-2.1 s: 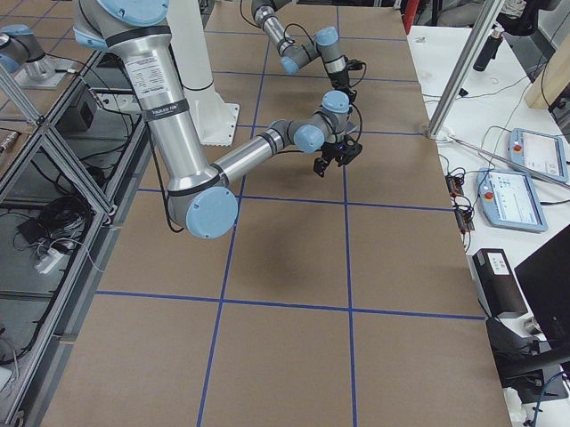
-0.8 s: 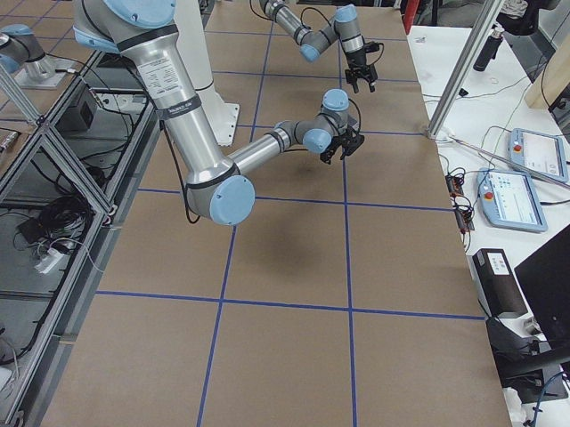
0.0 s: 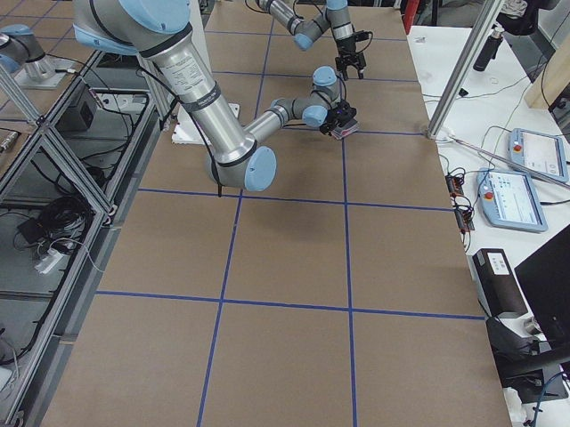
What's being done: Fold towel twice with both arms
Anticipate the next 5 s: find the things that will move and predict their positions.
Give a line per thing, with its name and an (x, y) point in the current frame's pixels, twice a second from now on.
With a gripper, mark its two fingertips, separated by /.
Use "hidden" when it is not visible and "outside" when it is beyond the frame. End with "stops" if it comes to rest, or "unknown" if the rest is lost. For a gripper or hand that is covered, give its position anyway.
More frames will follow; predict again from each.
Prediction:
robot's left gripper: (347, 80)/(361, 79) (347, 81)/(361, 79) (346, 82)/(360, 81) (346, 82)/(360, 81) (346, 82)/(360, 81) (346, 82)/(360, 81) (346, 82)/(360, 81) (346, 83)/(360, 81) (346, 84)/(360, 83) (348, 94)/(361, 93) (349, 101)/(362, 100)
robot's right gripper: (345, 121)/(331, 135) (343, 125)/(333, 134) (346, 127)/(337, 136) (350, 127)/(343, 135) (353, 129)/(346, 137) (351, 128)/(344, 135) (346, 129)/(340, 135) (342, 133)/(342, 133) stops

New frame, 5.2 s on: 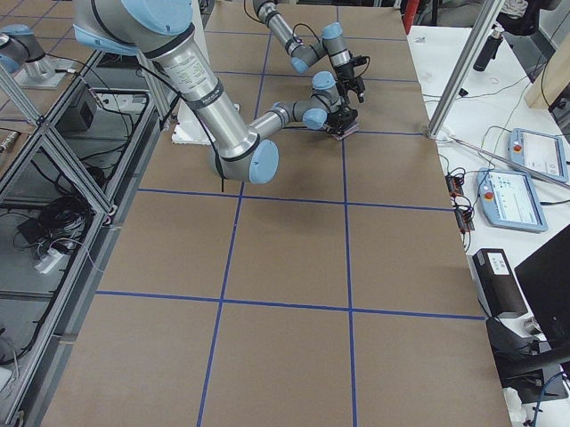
robot's left gripper: (349, 104)/(362, 103) (346, 109)/(358, 108) (344, 112)/(357, 111) (344, 113)/(357, 112) (344, 113)/(357, 113) (345, 113)/(357, 112) (348, 109)/(361, 107) (344, 115)/(357, 113) (343, 117)/(356, 116) (345, 116)/(358, 114) (349, 117)/(362, 115)
robot's right gripper: (342, 134)/(342, 134) (342, 134)/(342, 135) (343, 135)/(342, 135) (343, 135)/(343, 135) (343, 135)/(343, 135) (347, 130)/(342, 136) (354, 125)/(340, 139) (358, 129)/(344, 144) (360, 131)/(345, 146) stops

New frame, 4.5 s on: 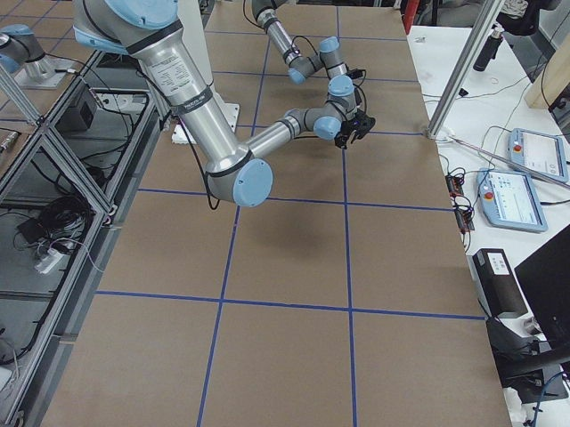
robot's left gripper: (345, 116)/(358, 114) (349, 117)/(362, 115) (354, 121)/(367, 120) (355, 123)/(369, 122) (361, 117)/(375, 115) (363, 90)/(377, 88) (356, 55)/(360, 60) (348, 30)/(346, 41) (339, 15)/(336, 23) (329, 6)/(327, 11) (325, 1)/(323, 8)
robot's right gripper: (360, 133)/(346, 148) (360, 135)/(345, 150) (360, 137)/(345, 152) (360, 139)/(345, 154) (364, 142)/(350, 157) (372, 153)/(359, 171) (370, 184)/(363, 205) (359, 221)/(358, 245) (354, 242)/(356, 269) (353, 239)/(355, 266) (351, 234)/(355, 262)

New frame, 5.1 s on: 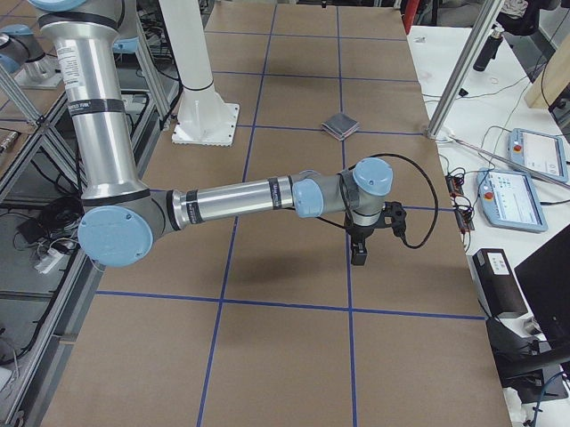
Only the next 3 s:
robot's right gripper: (351, 234)/(354, 262) (350, 233)/(353, 260) (346, 234)/(348, 262) (340, 237)/(342, 265) stops

